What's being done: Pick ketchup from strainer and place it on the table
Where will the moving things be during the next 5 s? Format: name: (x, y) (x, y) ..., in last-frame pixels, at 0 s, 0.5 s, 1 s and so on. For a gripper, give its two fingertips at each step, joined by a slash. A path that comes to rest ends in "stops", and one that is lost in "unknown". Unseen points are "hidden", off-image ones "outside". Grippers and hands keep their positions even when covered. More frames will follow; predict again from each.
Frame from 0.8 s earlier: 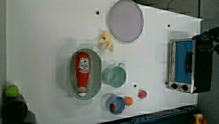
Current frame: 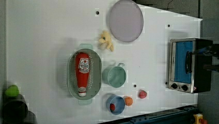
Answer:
red plush ketchup bottle: (82, 73) (82, 73) (82, 73) (82, 73) (83, 73) (84, 73) (84, 74) (91, 76) (108, 73) (146, 54) (176, 47)
black robot gripper: (192, 53)/(203, 67) (157, 64)/(165, 74) (121, 74)/(126, 80) (86, 84)/(88, 87) (81, 79)/(83, 81) (78, 73)/(81, 74) (77, 70)/(79, 72) (83, 72)/(85, 74) (99, 67)/(101, 69) (139, 47)/(141, 49) (170, 41)/(173, 43)

